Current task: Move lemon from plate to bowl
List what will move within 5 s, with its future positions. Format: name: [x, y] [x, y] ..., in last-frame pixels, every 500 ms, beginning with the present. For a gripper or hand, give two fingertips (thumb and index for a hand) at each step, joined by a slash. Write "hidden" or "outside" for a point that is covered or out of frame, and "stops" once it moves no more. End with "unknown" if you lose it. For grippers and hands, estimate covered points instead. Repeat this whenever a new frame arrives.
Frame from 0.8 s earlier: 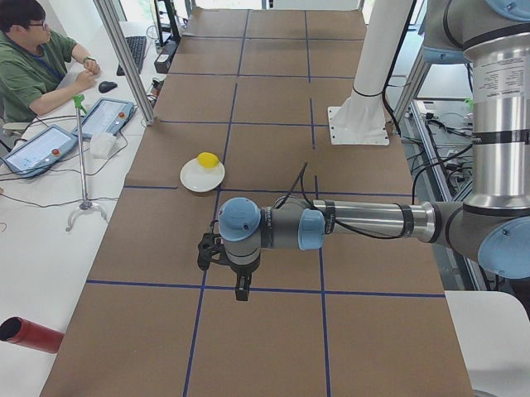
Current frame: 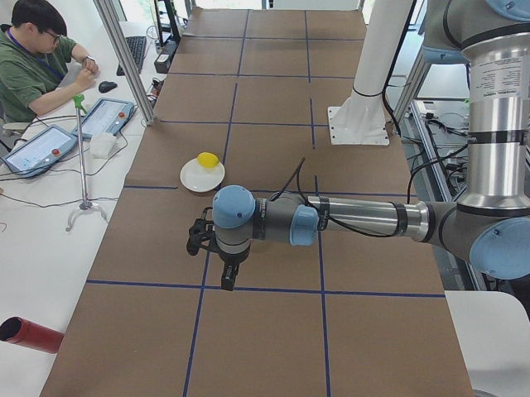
yellow lemon: [208, 160] [208, 160] [208, 160] [208, 160] [208, 160] [207, 159] [204, 159] [202, 159] [196, 160] [190, 163] [208, 183]
robot's left gripper: [233, 285]/[240, 255] [205, 258]/[218, 232] [187, 209]/[200, 188] [200, 166]/[205, 148] [202, 161]/[205, 145] [205, 165]/[208, 149] [206, 168]/[209, 155] [202, 168]/[205, 156] [190, 167]/[193, 154] [193, 181]/[199, 168] [223, 206]/[230, 192]

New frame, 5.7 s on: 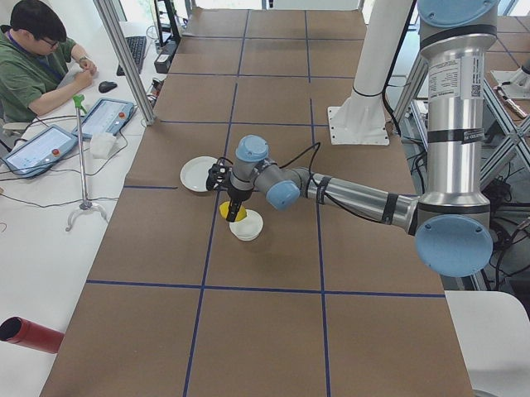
yellow lemon: [233, 212] [242, 219] [244, 221] [246, 221] [248, 222] [248, 222] hidden hidden hidden hidden hidden
human hand on the left: [89, 72]/[93, 74] [86, 70]/[91, 73] [86, 70]/[90, 73] [86, 70]/[90, 73] [86, 70]/[90, 73] [85, 69]/[89, 72] [79, 66]/[83, 67] [74, 63]/[77, 62] [65, 58]/[69, 56] [43, 45]/[47, 43] [32, 39]/[37, 37]
human hand on the right: [85, 67]/[91, 72] [84, 66]/[89, 70] [84, 65]/[89, 70] [84, 65]/[89, 70] [84, 65]/[89, 70] [84, 63]/[89, 67] [84, 53]/[88, 54] [84, 43]/[88, 42] [79, 36]/[81, 32] [49, 41]/[50, 35] [35, 42]/[34, 36]
robot's left gripper: [232, 228]/[237, 213] [239, 229]/[243, 214] [241, 229]/[245, 213] [242, 229]/[247, 208] [237, 237]/[246, 216] [229, 275]/[239, 249] [239, 295]/[246, 265] [241, 293]/[247, 263] [238, 291]/[245, 261] stops

